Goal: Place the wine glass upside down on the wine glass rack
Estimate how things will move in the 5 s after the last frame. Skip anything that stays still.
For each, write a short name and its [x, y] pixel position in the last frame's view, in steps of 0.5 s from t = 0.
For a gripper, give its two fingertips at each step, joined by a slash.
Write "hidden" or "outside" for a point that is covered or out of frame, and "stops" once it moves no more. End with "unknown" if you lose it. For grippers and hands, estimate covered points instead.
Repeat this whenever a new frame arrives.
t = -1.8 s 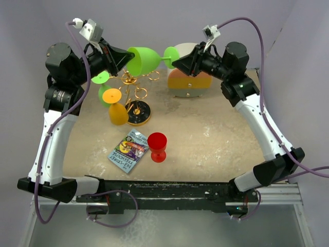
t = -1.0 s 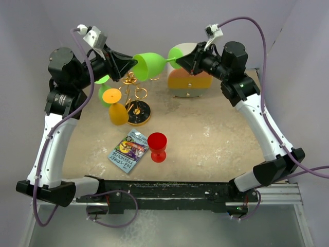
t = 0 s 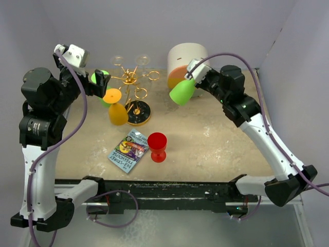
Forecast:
green wine glass: [185, 90] [168, 99] [155, 98] [150, 91] [147, 87] [147, 87] [150, 89] [154, 89] [157, 90] stops
robot's left gripper: [86, 63]/[110, 74] [75, 63]/[101, 73] [70, 64]/[96, 73] [72, 66]/[98, 75] [72, 66]/[98, 75] [72, 66]/[98, 75] [72, 66]/[98, 76] [73, 67]/[99, 76] [75, 67]/[100, 77] [82, 70]/[105, 82] [98, 78]/[116, 93]
robot's right gripper: [203, 71]/[203, 71] [174, 80]/[174, 80] [157, 81]/[157, 81] [152, 74]/[152, 73] [148, 70]/[148, 70] [148, 71]/[148, 70] [151, 74]/[151, 74] [156, 71]/[156, 71] [159, 75]/[159, 75] [160, 78]/[161, 74] [163, 85]/[164, 75]

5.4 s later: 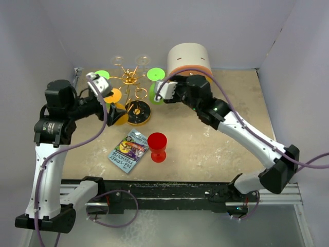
red wine glass: [157, 147] [157, 147] [157, 147] [157, 147] [158, 145] [159, 132] [152, 96] [151, 74] [153, 71] [154, 72] [154, 73]
robot's left gripper: [115, 93]/[127, 110] [143, 124]/[147, 143] [156, 123]/[158, 138] [160, 127]/[161, 136] [160, 135]/[160, 135] [158, 121]/[158, 121] [141, 87]/[141, 87] [133, 59]/[133, 59] [138, 61]/[138, 61] [139, 62]/[139, 62] [140, 63]/[140, 63]
robot's right gripper: [173, 87]/[177, 75] [203, 93]/[213, 80] [208, 113]/[219, 102] [209, 115]/[219, 104] [209, 115]/[221, 103] [214, 100]/[230, 86] [206, 80]/[221, 67] [185, 81]/[196, 67] [173, 75]/[179, 68] [174, 71]/[178, 67] [174, 71]/[177, 68]

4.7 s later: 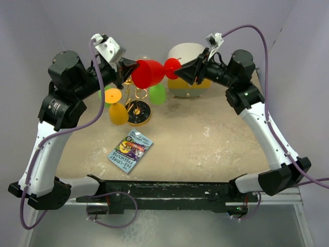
red wine glass: [154, 72] [155, 75] [155, 75] [155, 76] [156, 77] [155, 78] [156, 81] [161, 93] [151, 111] [145, 110] [139, 107]
robot's left gripper: [140, 63]/[140, 63] [141, 65]/[141, 65] [142, 66]/[142, 66] [144, 68]/[144, 68] [143, 67]/[143, 67] [142, 67]/[142, 67] [139, 67]/[144, 73] [100, 60]/[123, 78] [74, 62]/[100, 71] [68, 65]/[95, 72] [69, 65]/[95, 72]
robot's right gripper: [174, 71]/[178, 67] [174, 73]/[177, 69] [174, 73]/[177, 70] [174, 71]/[176, 70] [174, 72]/[177, 70] [174, 72]/[175, 71] [177, 71]/[177, 71] [185, 71]/[185, 71] [160, 91]/[160, 90] [136, 100]/[136, 100] [136, 92]/[136, 91]

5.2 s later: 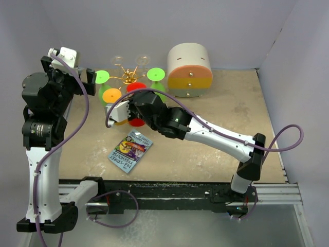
red wine glass: [137, 106] [135, 107] [133, 104] [136, 99] [137, 100] [139, 102] [141, 103] [143, 105] stops
robot's right gripper: [135, 92]/[135, 91] [131, 94]/[130, 94] [132, 89]/[132, 88] [134, 84]/[134, 84] [135, 87]/[135, 87] [136, 87]/[136, 87] [139, 89]/[139, 89] [140, 91]/[140, 91] [141, 93]/[141, 93] stops

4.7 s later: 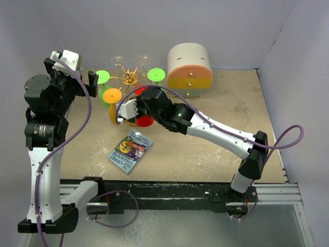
robot's left gripper: [72, 66]/[98, 74] [72, 67]/[98, 75] [72, 67]/[98, 75] [72, 67]/[98, 75] [72, 67]/[98, 75] [72, 67]/[98, 75] [78, 68]/[102, 77] [84, 71]/[106, 80] [82, 75]/[105, 83] [82, 75]/[105, 83] [75, 81]/[99, 87]
robot's right gripper: [142, 93]/[142, 93] [142, 94]/[142, 93] [143, 94]/[143, 93] [144, 95]/[144, 92] [147, 95]/[146, 92] [147, 100]/[147, 95] [159, 99]/[162, 84] [215, 77]/[239, 68] [227, 78]/[252, 72] [243, 80]/[270, 76] [247, 81]/[274, 78]

